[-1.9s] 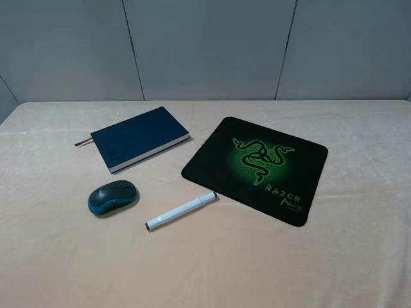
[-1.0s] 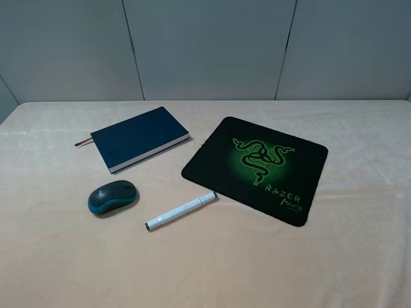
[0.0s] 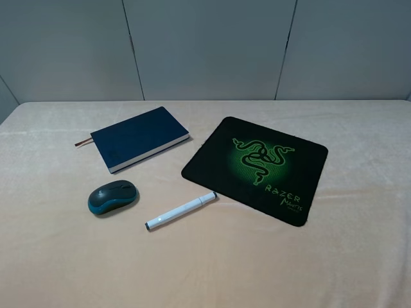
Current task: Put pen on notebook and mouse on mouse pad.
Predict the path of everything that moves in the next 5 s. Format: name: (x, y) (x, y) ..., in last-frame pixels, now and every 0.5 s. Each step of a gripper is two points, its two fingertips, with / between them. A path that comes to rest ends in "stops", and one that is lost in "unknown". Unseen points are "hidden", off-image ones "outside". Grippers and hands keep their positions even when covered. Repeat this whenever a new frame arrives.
blue and gray computer mouse: (112, 197) (112, 197) (112, 197) (112, 197) (112, 197) (112, 197) (112, 197) (113, 197) (113, 193) (108, 164) (118, 141)
black robot gripper: outside outside outside (87, 193)/(43, 167) (100, 204)/(65, 175) (113, 215)/(87, 183) (121, 221)/(99, 190) (120, 216)/(103, 191) (118, 207)/(106, 187) (114, 178)/(101, 160) (127, 153)/(111, 136)

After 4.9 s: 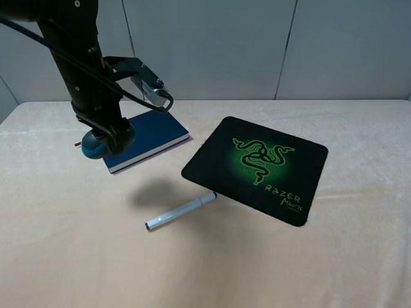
blue and gray computer mouse: (108, 141) (172, 139) (220, 146) (240, 149) (245, 151) stops
black robot gripper: (116, 153)/(100, 137) (181, 152)/(166, 135) (228, 156)/(214, 141) (247, 159)/(234, 144) (255, 158)/(237, 140) (265, 148)/(233, 123) (262, 133)/(226, 108) (247, 121)/(207, 92) (230, 144)/(189, 116) (215, 200)/(176, 164) (203, 223)/(167, 184)

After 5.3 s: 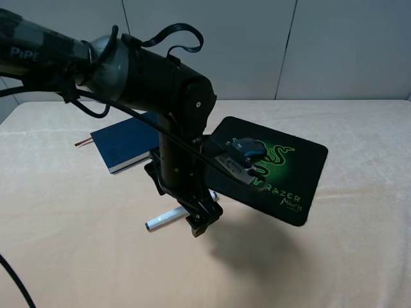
white marker pen: (181, 211) (181, 211) (181, 211) (184, 214) (185, 219) (179, 216) (165, 199) (139, 178) (113, 157) (102, 141) (123, 126)
black robot gripper: (196, 236)/(162, 195) (198, 242)/(166, 202) (200, 243)/(168, 204) (193, 235)/(175, 212) (185, 228)/(179, 220) (180, 226)/(174, 217) (166, 209)/(160, 201) (140, 187)/(134, 179) (115, 166)/(109, 158) (104, 150)/(98, 142) (123, 133)/(119, 127)

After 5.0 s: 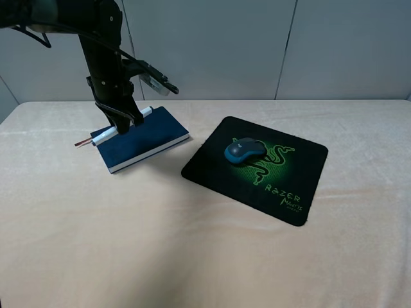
white marker pen: (123, 126) (132, 132) (134, 134) stops
black robot gripper: (123, 133)/(119, 127) (133, 139)/(128, 133) (139, 140)/(125, 126) (146, 140)/(121, 120) (146, 137)/(118, 114) (137, 115)/(101, 91) (117, 69)/(72, 48) (90, 16)/(42, 0) outside outside outside

